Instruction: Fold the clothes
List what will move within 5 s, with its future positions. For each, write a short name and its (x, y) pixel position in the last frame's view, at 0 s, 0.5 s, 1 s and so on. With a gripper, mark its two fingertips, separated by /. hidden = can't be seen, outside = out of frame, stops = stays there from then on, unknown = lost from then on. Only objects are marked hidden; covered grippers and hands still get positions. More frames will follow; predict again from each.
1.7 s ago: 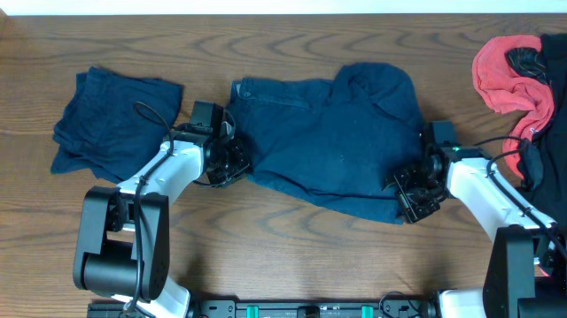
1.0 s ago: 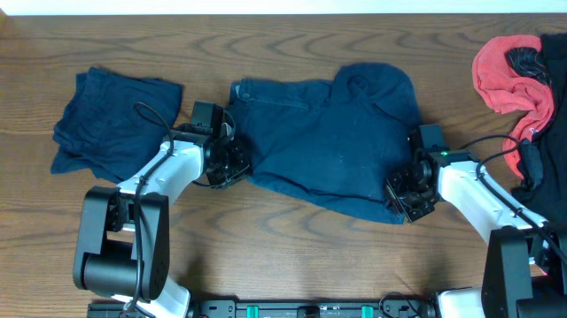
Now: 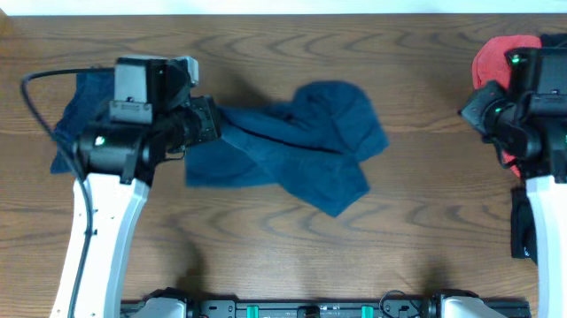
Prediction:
dark blue shorts: (295, 146) (286, 152) (283, 154) (283, 154) (282, 152) (281, 150) (280, 142) (283, 129) (294, 112) (306, 77) (312, 38)
robot's left gripper: (218, 115)/(219, 114) (212, 132)/(213, 132) (210, 133)/(212, 132) (210, 133)/(212, 132) (211, 133)/(212, 132) (210, 133)/(212, 132) (214, 130)/(215, 130) (204, 114)/(206, 114) (216, 75)/(217, 75) outside (252, 3)/(253, 3)
robot's right gripper: (483, 106)/(483, 106) (400, 143)/(409, 144) (323, 170)/(342, 154) (321, 182)/(337, 157) (315, 178)/(324, 161) (330, 168)/(330, 168) (384, 106)/(384, 106) (460, 72)/(460, 72) (466, 49)/(466, 49) outside outside

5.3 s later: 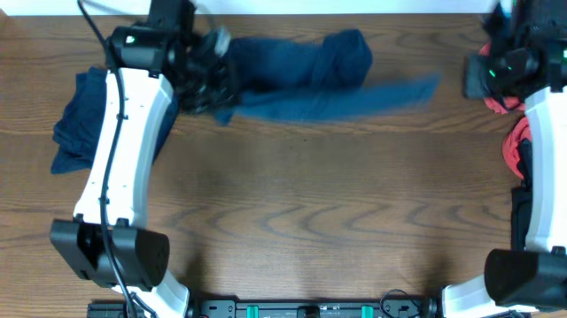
dark blue shorts: (306, 79) (288, 144) (286, 151) (285, 154) (289, 155) (318, 166) (335, 173) stops
robot's left gripper: (230, 108)/(231, 107) (229, 185)/(230, 184) (214, 212)/(237, 207) (212, 180)/(234, 175) (210, 193)/(233, 188) (209, 212)/(231, 207) (217, 192)/(238, 187) (240, 127)/(258, 124) (251, 135)/(269, 133) stops
robot's right gripper: (489, 93)/(489, 93) (486, 152)/(486, 152) (405, 169)/(405, 169) (372, 175)/(372, 175) (380, 196)/(380, 196) (437, 212)/(437, 212) (441, 209)/(441, 209) (416, 131)/(426, 134) (387, 124)/(401, 127) (392, 114)/(406, 118) (394, 113)/(394, 113)

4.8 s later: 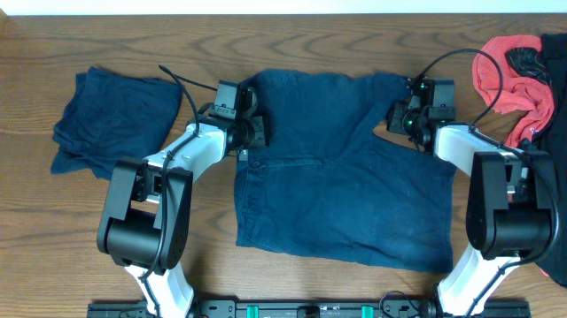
dark blue shorts: (338, 174) (339, 175) (339, 175) (339, 175) (339, 175) (339, 175) (340, 175) (344, 181) stops
robot's left gripper: (252, 135)/(269, 133) (251, 137)/(269, 135) (251, 137)/(269, 135) (251, 138)/(269, 136) (251, 138)/(269, 136) (251, 138)/(269, 136) (251, 139)/(269, 137) (253, 141)/(271, 139) (255, 144)/(273, 142) stops
robot's right gripper: (389, 113)/(401, 116) (412, 110)/(412, 110) (434, 101)/(440, 103) (430, 83)/(441, 89) (390, 77)/(407, 80) (374, 88)/(396, 90) (403, 120)/(403, 120) (435, 145)/(435, 145) (473, 140)/(476, 142) (415, 107)/(423, 108) (444, 166)/(447, 167)

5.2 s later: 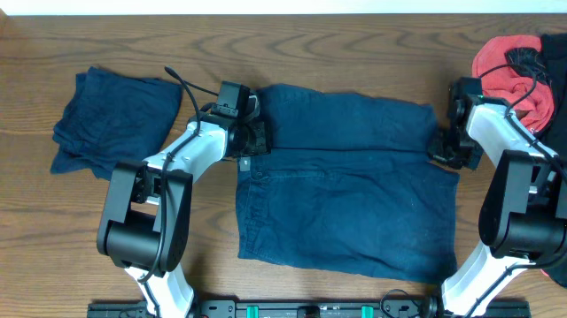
dark blue shorts: (346, 184) (346, 184) (346, 180) (346, 170) (343, 167) stops
robot's left gripper: (253, 147)/(271, 145) (253, 147)/(271, 145) (253, 147)/(271, 145) (256, 130)/(274, 129) (245, 121)/(265, 119) (207, 198)/(239, 186) (230, 242)/(255, 222) (245, 236)/(249, 231) (250, 220)/(251, 219) stops
robot's right gripper: (449, 161)/(450, 162) (431, 88)/(435, 89) (390, 115)/(394, 115) (386, 81)/(394, 82) (398, 89)/(412, 91) (428, 132)/(453, 140) (422, 166)/(446, 176) (414, 175)/(441, 190) (404, 228)/(422, 251) (410, 262)/(422, 289) (421, 262)/(424, 292)

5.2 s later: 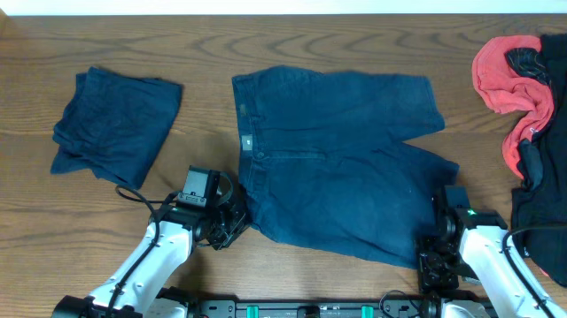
dark blue shorts: (343, 165) (342, 163) (350, 163) (357, 159) (354, 139) (351, 120) (349, 108) (341, 101) (335, 94) stops
robot's left gripper: (250, 222)/(251, 222) (250, 223)/(251, 222) (253, 223)/(254, 223) (255, 216)/(256, 216) (252, 164)/(253, 164) (248, 111)/(249, 111) (251, 80)/(252, 80) (241, 63)/(242, 63) (236, 69)/(247, 66) (213, 60)/(244, 47) (221, 91)/(243, 83)
robot's right gripper: (421, 262)/(423, 291) (420, 255)/(420, 255) (431, 280)/(431, 280) (443, 257)/(443, 257) (453, 189)/(453, 189) (452, 116)/(452, 116) (448, 69)/(448, 69) (427, 48)/(427, 48) (420, 54)/(422, 55) (406, 60)/(434, 71) (395, 102)/(411, 108)

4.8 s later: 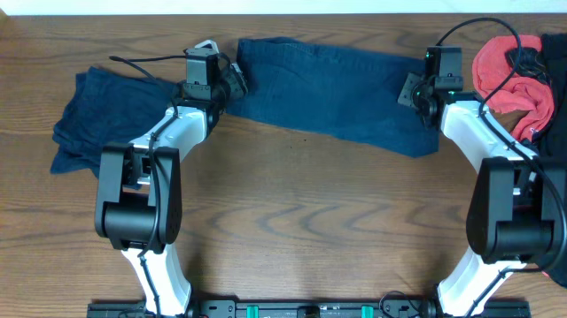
dark blue shorts: (335, 95) (336, 95) (343, 115) (346, 125) (346, 125) (351, 129) (346, 135) (329, 145) (321, 157) (322, 149) (299, 134)
robot's left gripper: (221, 81)/(242, 72) (225, 104)/(242, 99) (227, 160)/(230, 159) (219, 160)/(237, 155) (229, 126)/(259, 117) (260, 124)/(262, 124) (255, 136)/(256, 135) (255, 129)/(256, 129) (258, 128)/(259, 128) (246, 121)/(247, 121) (231, 108)/(231, 108)
robot's right gripper: (404, 87)/(420, 92) (393, 110)/(409, 115) (416, 137)/(424, 139) (423, 135)/(437, 140) (430, 113)/(448, 120) (423, 111)/(441, 117) (381, 119)/(381, 119) (295, 164)/(295, 164) (309, 159)/(309, 159) (374, 149)/(374, 149) (374, 167)/(375, 167)

